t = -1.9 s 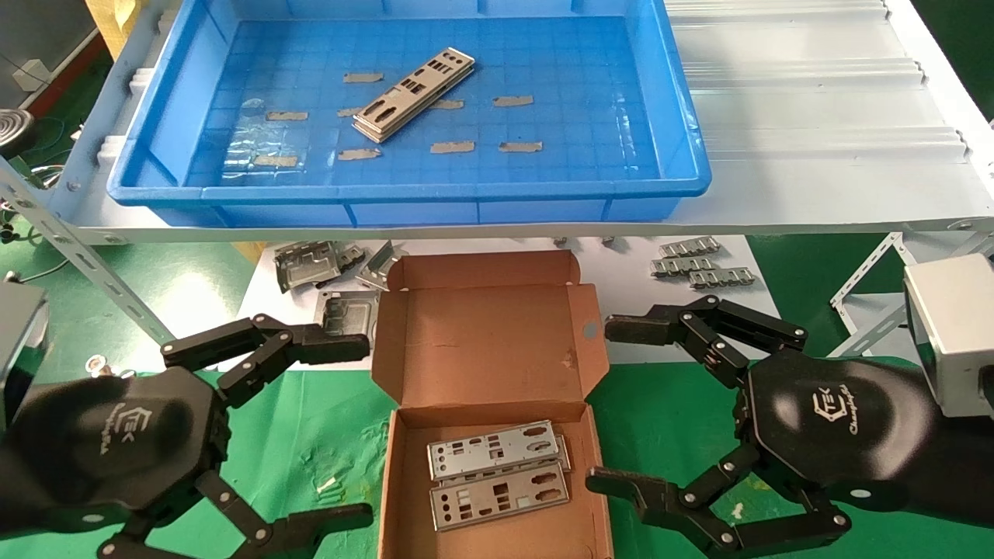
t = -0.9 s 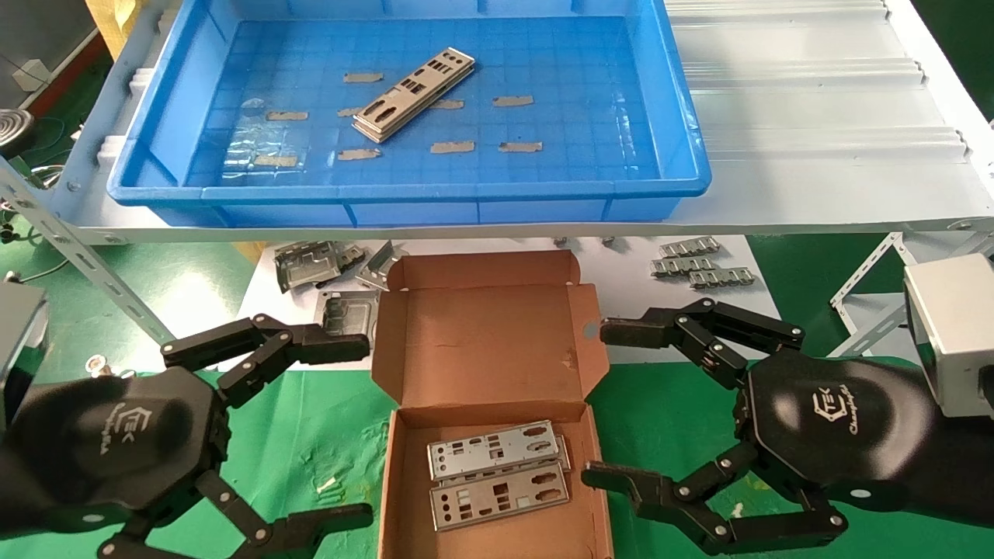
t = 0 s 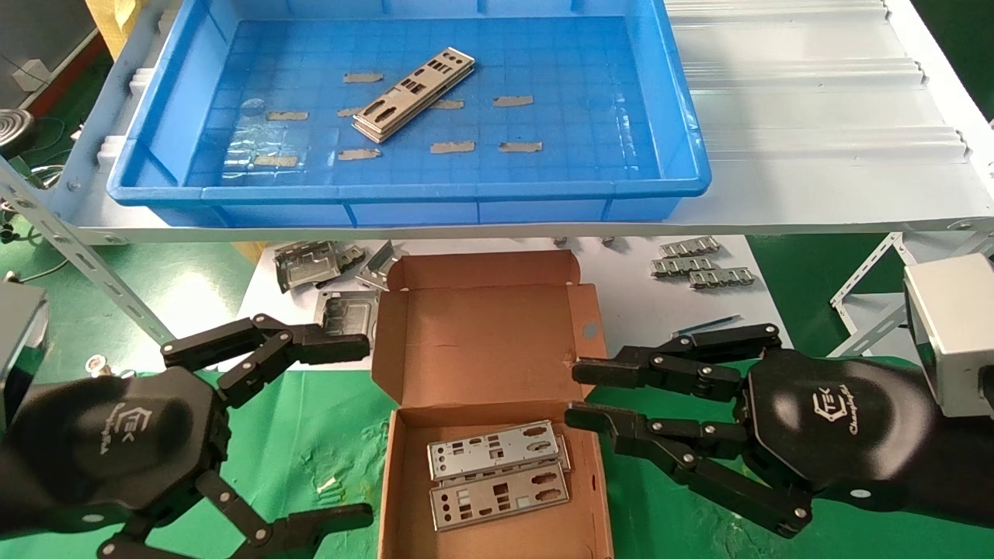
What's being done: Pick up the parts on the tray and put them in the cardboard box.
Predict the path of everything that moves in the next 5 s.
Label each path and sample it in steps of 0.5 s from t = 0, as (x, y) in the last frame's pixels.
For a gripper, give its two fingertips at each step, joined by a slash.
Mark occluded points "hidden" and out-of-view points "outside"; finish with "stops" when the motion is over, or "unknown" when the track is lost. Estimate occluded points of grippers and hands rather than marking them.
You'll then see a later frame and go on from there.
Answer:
metal I/O shield plate: (413, 92) (413, 92) (413, 92) (413, 92) (413, 92) (413, 92) (414, 92) (415, 85) (409, 52) (407, 43) (415, 112)
robot's left gripper: (394, 487)/(396, 350) (397, 475)/(397, 340) (467, 208)/(437, 119) (525, 53)/(479, 2) (504, 63)/(455, 26) (485, 65)/(436, 32) (490, 69)/(450, 42) (486, 58)/(464, 43) (476, 20)/(457, 7) (486, 18)/(468, 3) (498, 76)/(485, 54)
robot's right gripper: (638, 445)/(644, 387) (637, 421)/(638, 407) (637, 418)/(637, 410) (637, 418)/(637, 410) (637, 418)/(637, 410) (637, 432)/(640, 397) (644, 469)/(653, 370) (660, 503)/(670, 351) (665, 513)/(675, 347) stops

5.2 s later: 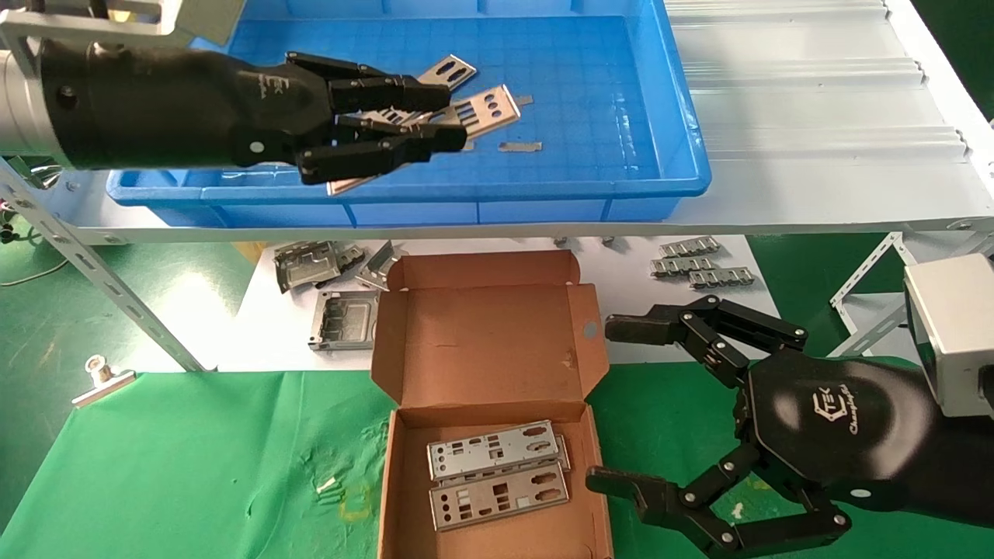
metal I/O shield plate: (418, 140) (435, 321) (473, 433) (492, 445) (493, 440) stops
robot's left gripper: (490, 122)/(481, 96) (490, 328)/(488, 295) (536, 442)/(534, 411) (548, 455)/(545, 428) (547, 452)/(543, 421) (538, 467)/(529, 411) (514, 487)/(504, 406) (505, 477)/(494, 392) (478, 454)/(467, 365) (447, 446)/(438, 346) (414, 462)/(410, 342)

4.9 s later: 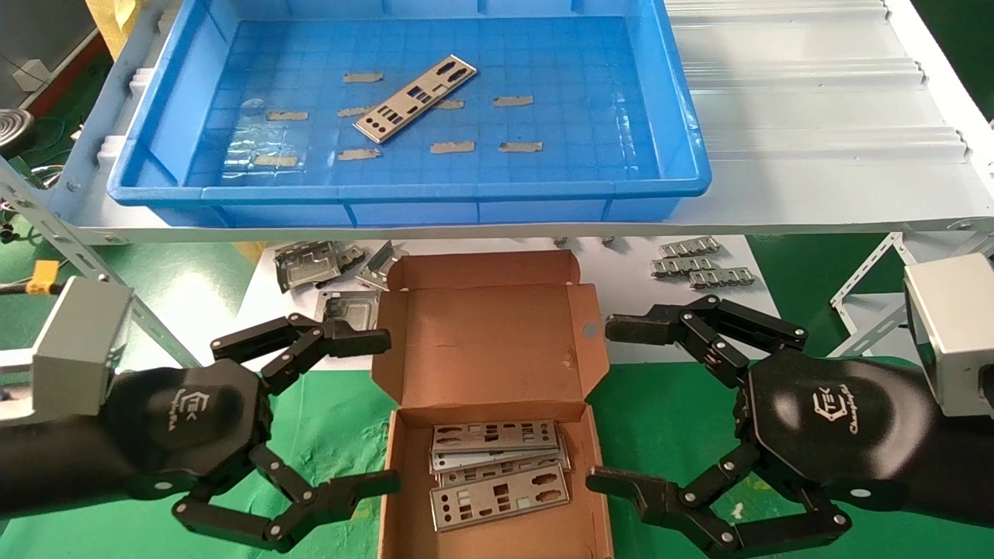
robot's left gripper: (420, 456)/(416, 341) (394, 489)/(395, 351) stops

